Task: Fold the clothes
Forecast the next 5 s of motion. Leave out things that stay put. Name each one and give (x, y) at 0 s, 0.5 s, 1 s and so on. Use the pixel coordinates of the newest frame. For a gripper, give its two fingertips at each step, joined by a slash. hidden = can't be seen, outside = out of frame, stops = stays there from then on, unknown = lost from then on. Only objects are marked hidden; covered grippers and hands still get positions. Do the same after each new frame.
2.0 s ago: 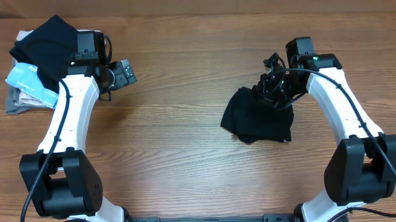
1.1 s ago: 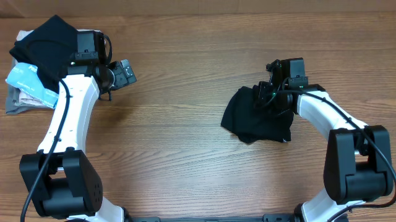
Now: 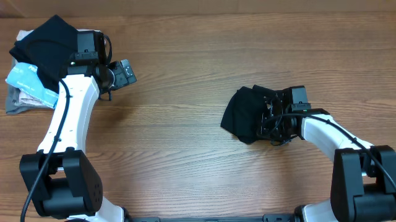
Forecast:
folded black garment: (258, 115) (258, 115) (258, 115) (254, 112) (246, 106) (238, 98) (235, 95) stops
robot's left gripper: (100, 89)/(128, 76) (100, 89)/(128, 76) (100, 89)/(128, 76) (100, 89)/(128, 76) (100, 89)/(128, 76) (100, 89)/(128, 76) (131, 71)/(140, 67) (226, 83)/(226, 83) (245, 78)/(245, 78) (254, 75)/(254, 75) (245, 82)/(245, 82)
robot's right gripper: (252, 131)/(252, 131) (275, 98)/(275, 98) (303, 123)/(303, 123) (278, 137)/(278, 137) (223, 118)/(224, 119) (230, 100)/(232, 101) (257, 95)/(258, 95) (251, 98)/(251, 98) (253, 101)/(253, 101) stops

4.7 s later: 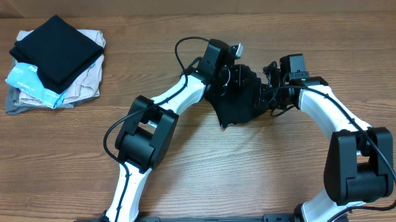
folded black garment: (235, 95) (235, 95) (235, 95) (235, 95) (235, 95) (235, 95) (235, 95) (235, 98) (227, 98) (215, 94) (215, 94)
robot's left gripper: (250, 76)/(250, 76) (243, 79)/(243, 79) (218, 63)/(218, 63) (216, 90)/(217, 90) (222, 112)/(222, 112) (207, 114)/(207, 114) (226, 97)/(226, 97) (239, 113)/(239, 113) (208, 108)/(208, 108) (201, 81)/(209, 81) (224, 113)/(224, 113)
robot's right gripper: (253, 102)/(253, 102) (257, 102)/(257, 102) (260, 99)/(263, 99) (258, 94)/(265, 95) (257, 100)/(264, 101) (257, 100)/(267, 102) (291, 77)/(317, 89) (301, 78)/(327, 91) stops

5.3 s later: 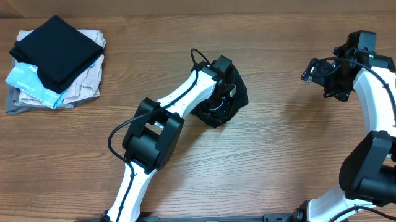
robot's left gripper: (222, 120)/(222, 120) (218, 99)/(221, 100) (212, 109)/(212, 109) (212, 114)/(212, 114) (203, 99)/(216, 103) (203, 119)/(216, 124) (201, 111)/(217, 120) (193, 105)/(212, 114) (177, 88)/(202, 100) (182, 94)/(204, 106) (192, 99)/(200, 104)

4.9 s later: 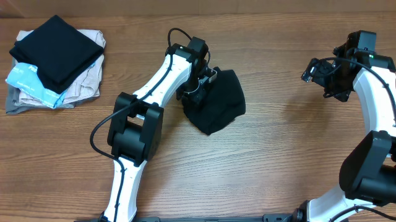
folded black garment: (215, 100) (215, 100) (215, 100) (215, 100) (215, 100) (215, 100) (215, 100) (211, 95) (187, 78) (153, 47) (124, 35)
robot's left gripper: (192, 100)/(200, 104) (182, 93)/(200, 102) (173, 96)/(199, 100) (178, 102)/(203, 103) (178, 107)/(203, 105) (179, 108)/(204, 104) (187, 105)/(198, 104) (189, 97)/(191, 97) (174, 75)/(175, 75) (142, 45)/(143, 45) (85, 20)/(87, 19)

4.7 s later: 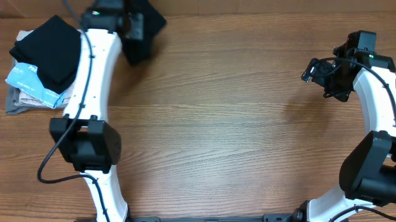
folded black garment: (140, 31) (113, 38) (86, 45) (59, 52) stops
robot's left gripper: (122, 25)/(124, 26) (64, 28)/(66, 28) (39, 45)/(42, 44) (9, 61)/(34, 49) (55, 48)/(55, 48) (66, 50)/(66, 50) (6, 12)/outside (16, 20)/(45, 3) stops
robot's right gripper: (301, 78)/(327, 91) (301, 78)/(327, 91) (301, 78)/(327, 91) (301, 78)/(327, 91) (301, 78)/(327, 91) (301, 78)/(327, 91) (301, 78)/(327, 91) (301, 77)/(327, 91) (298, 63)/(337, 66) (345, 184)/(391, 167) (301, 124)/(339, 116)

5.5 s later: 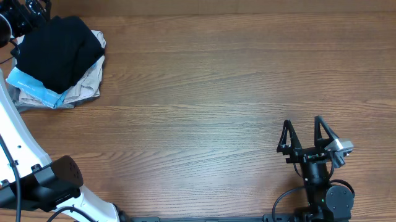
robot's left gripper: (16, 21)/(45, 3) (16, 21)/(45, 3) (16, 21)/(45, 3) (16, 21)/(45, 3) (11, 24)/(44, 5) (27, 50)/(79, 47) (76, 134)/(115, 127) (88, 129)/(122, 124) (95, 136)/(125, 129) (91, 137)/(122, 128) (91, 137)/(122, 128)
robot's right gripper: (285, 121)/(315, 117) (276, 128)/(306, 125) stops

